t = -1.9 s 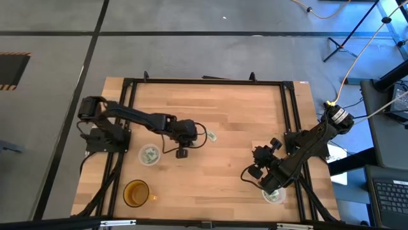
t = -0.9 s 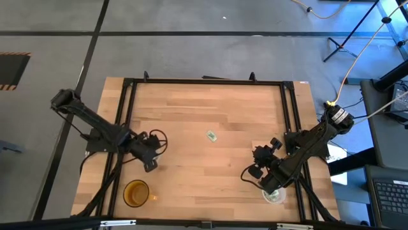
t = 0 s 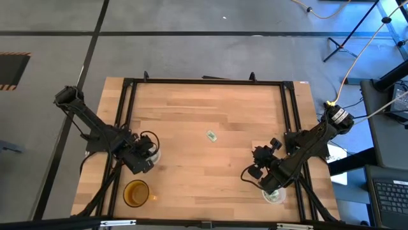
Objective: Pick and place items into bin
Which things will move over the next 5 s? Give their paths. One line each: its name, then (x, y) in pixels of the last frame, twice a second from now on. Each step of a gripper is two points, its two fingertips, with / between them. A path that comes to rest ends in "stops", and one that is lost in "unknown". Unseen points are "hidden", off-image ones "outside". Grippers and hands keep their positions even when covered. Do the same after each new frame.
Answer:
robot's left gripper: (151, 153)/(152, 154) (150, 154)/(151, 156) (155, 144)/(156, 148) (158, 134)/(160, 137) (158, 132)/(160, 135) stops
robot's right gripper: (253, 151)/(255, 148) (253, 151)/(256, 147) (238, 152)/(241, 148) (214, 142)/(214, 138) (208, 135)/(209, 131) (208, 136)/(210, 132) (209, 135)/(209, 134) (206, 137)/(206, 136) (225, 169)/(225, 169) (256, 195)/(256, 195) (276, 192)/(276, 192)

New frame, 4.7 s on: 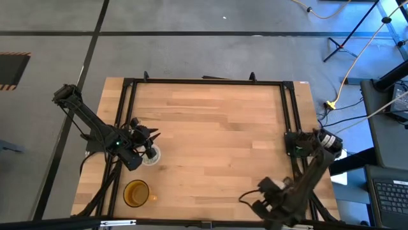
robot's left gripper: (159, 130)/(160, 133) (159, 129)/(160, 133) (159, 129)/(160, 133) (157, 138)/(159, 141) (167, 149)/(167, 153) (171, 131)/(170, 136) (162, 113)/(161, 118) (151, 113)/(150, 117) (152, 119)/(151, 123) (157, 123)/(157, 126) (160, 123)/(160, 127)
robot's right gripper: (269, 192)/(269, 192) (277, 187)/(278, 187) (274, 188)/(275, 187) (279, 191)/(283, 187) (255, 188)/(258, 182) (228, 173)/(227, 165) (202, 126)/(200, 119) (230, 113)/(229, 108) (251, 116)/(251, 110) (257, 120)/(257, 115) (259, 119)/(258, 114)

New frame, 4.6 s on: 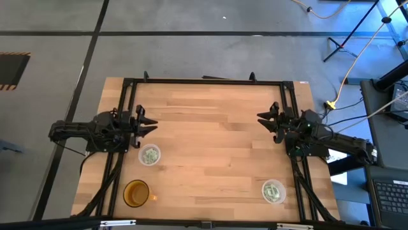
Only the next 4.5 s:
robot's left gripper: (158, 123)/(158, 127) (160, 122)/(160, 125) (159, 112)/(160, 115) stops
robot's right gripper: (257, 120)/(257, 115) (259, 118)/(259, 113) (260, 106)/(262, 102) stops

